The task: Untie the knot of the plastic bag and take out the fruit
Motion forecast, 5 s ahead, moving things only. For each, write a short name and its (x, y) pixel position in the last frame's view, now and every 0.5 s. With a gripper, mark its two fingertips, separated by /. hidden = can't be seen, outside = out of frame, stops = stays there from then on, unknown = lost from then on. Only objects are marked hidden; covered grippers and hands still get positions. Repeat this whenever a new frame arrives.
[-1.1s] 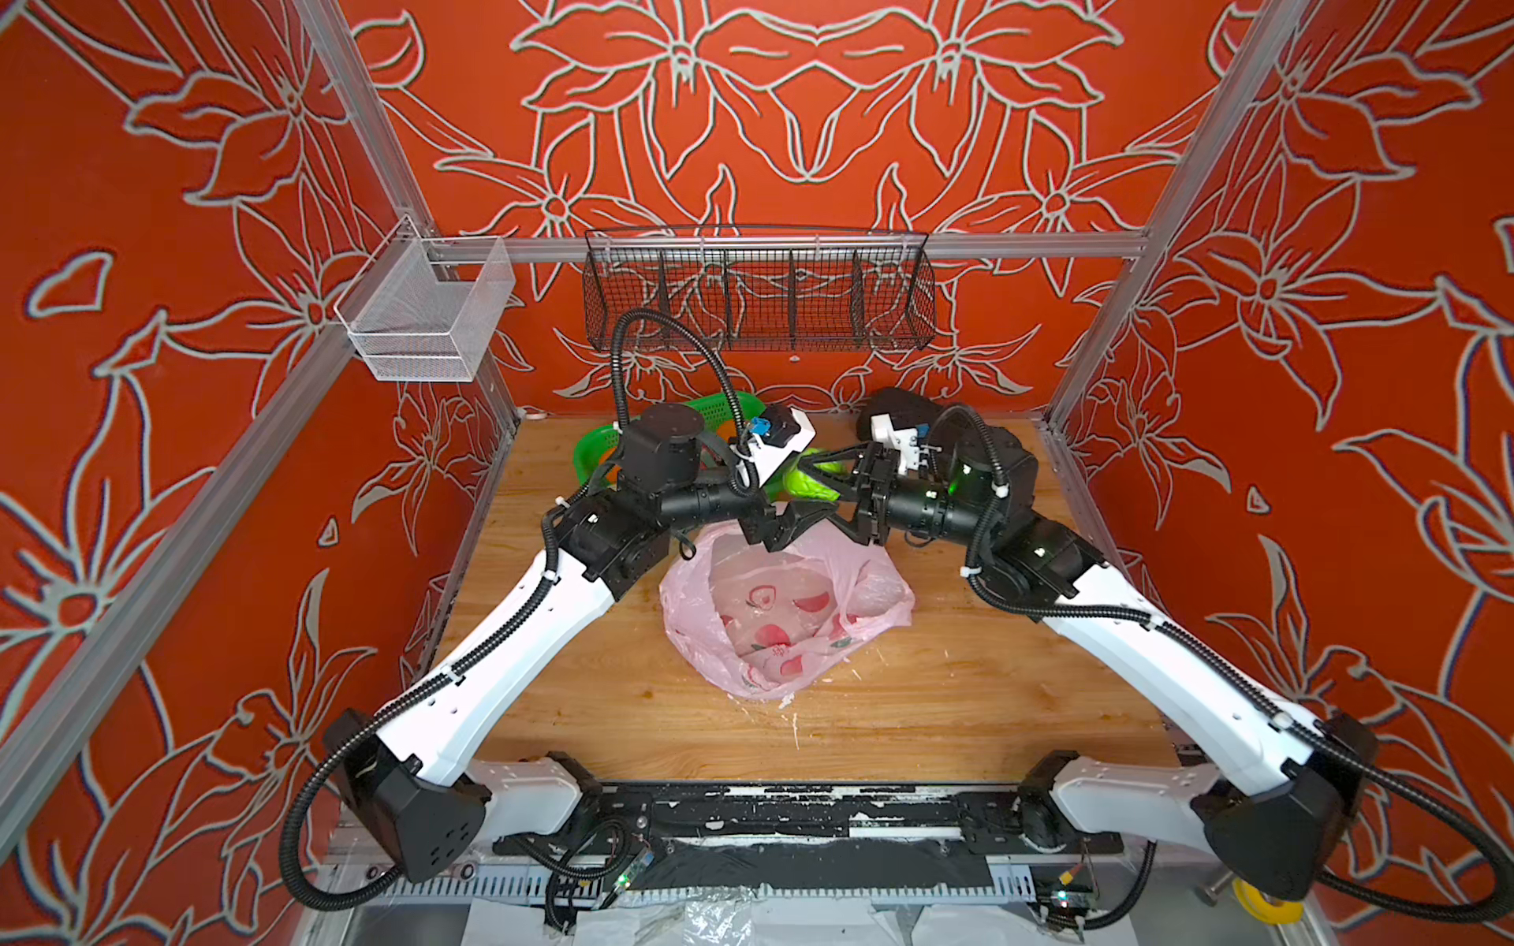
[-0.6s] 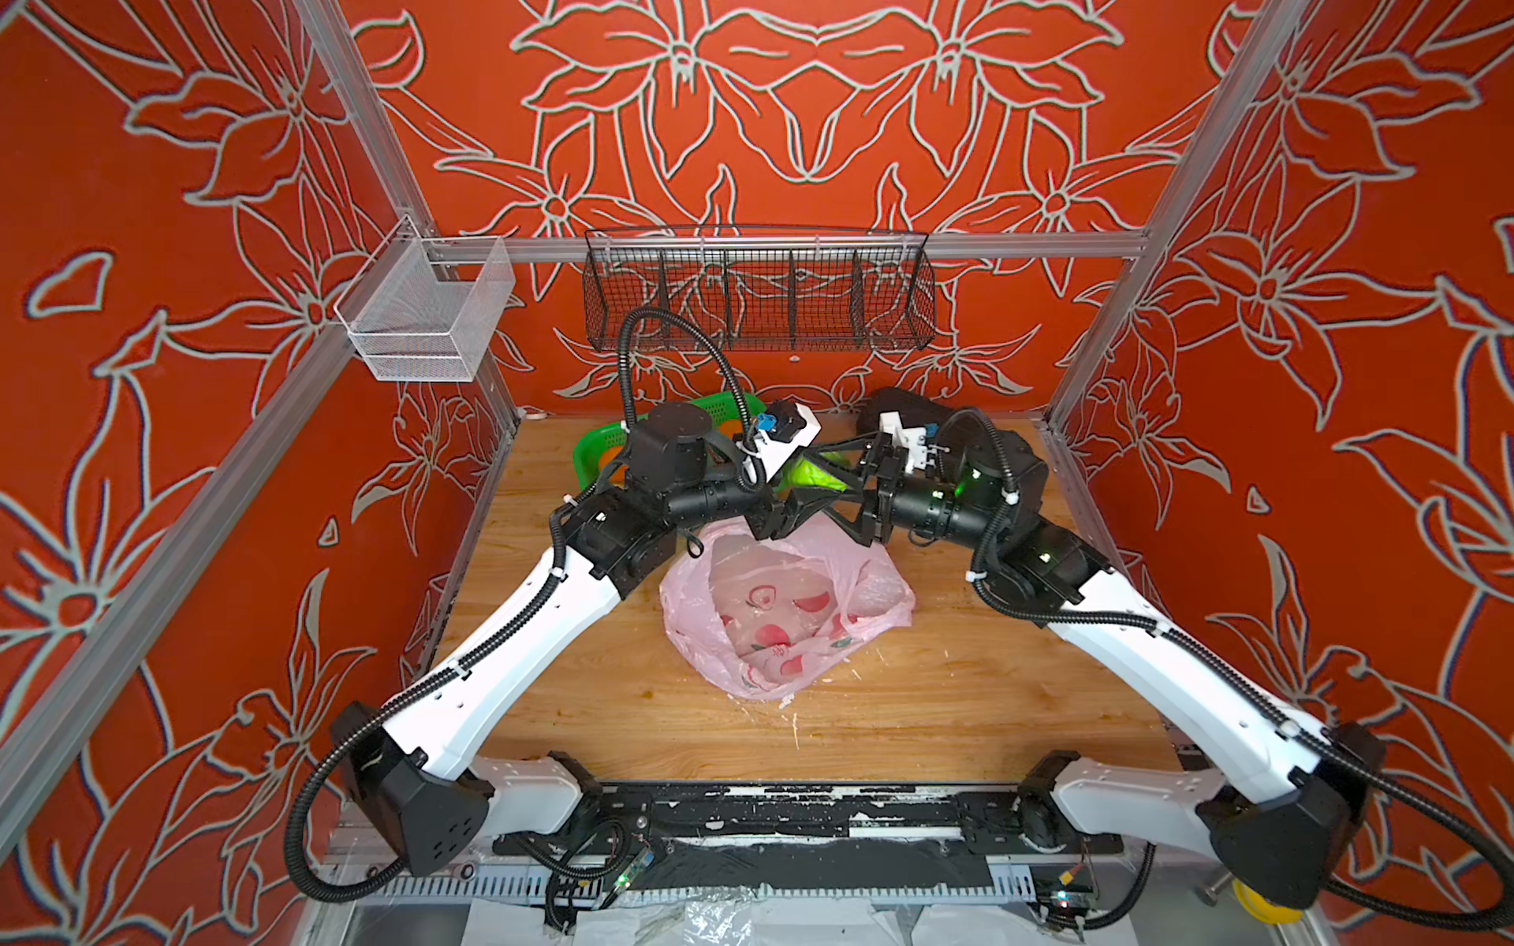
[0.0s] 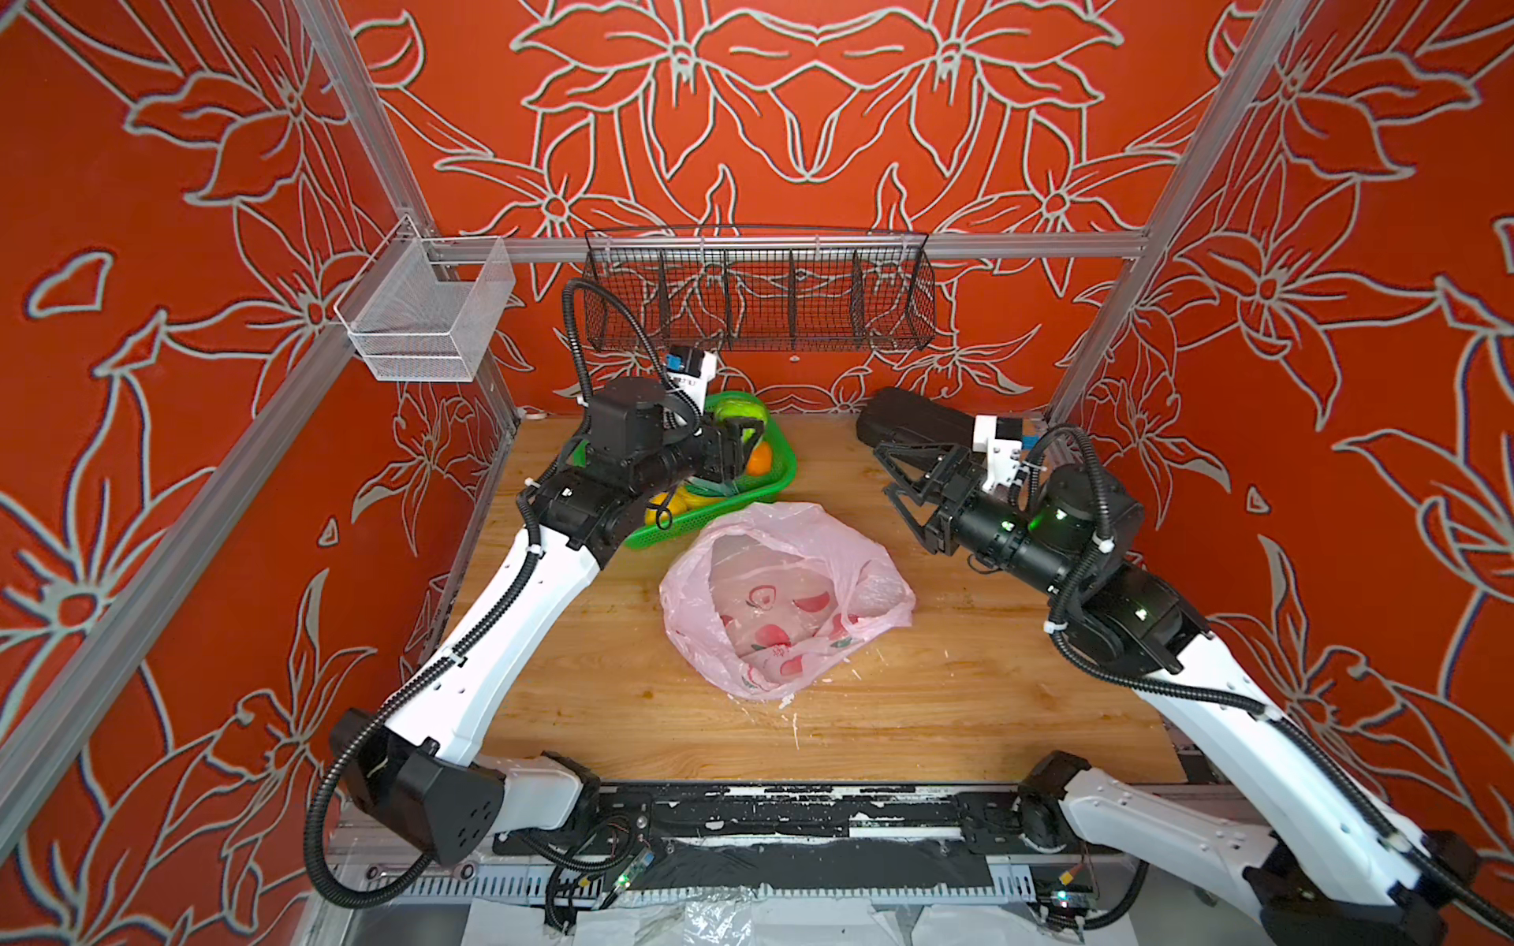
green round fruit: (740, 421) hidden (711, 454) (729, 460) (733, 480) (721, 480) stops
left gripper: (762, 428)/(731, 419) (707, 445)/(686, 419) (723, 442)/(697, 422) (741, 445)/(716, 468) (750, 454)/(711, 489) (721, 449)/(693, 441) (685, 498)/(666, 465) (642, 607)/(627, 570) (648, 625)/(642, 587) (653, 606)/(649, 568) (648, 601)/(646, 563)
right gripper: (875, 449)/(887, 490) (868, 468)/(889, 508) (854, 488)/(882, 521) (859, 473)/(881, 494) (869, 472)/(892, 491) (910, 490)/(930, 516) (942, 520)/(954, 552) (965, 566)/(960, 601) (949, 558)/(946, 594) stops

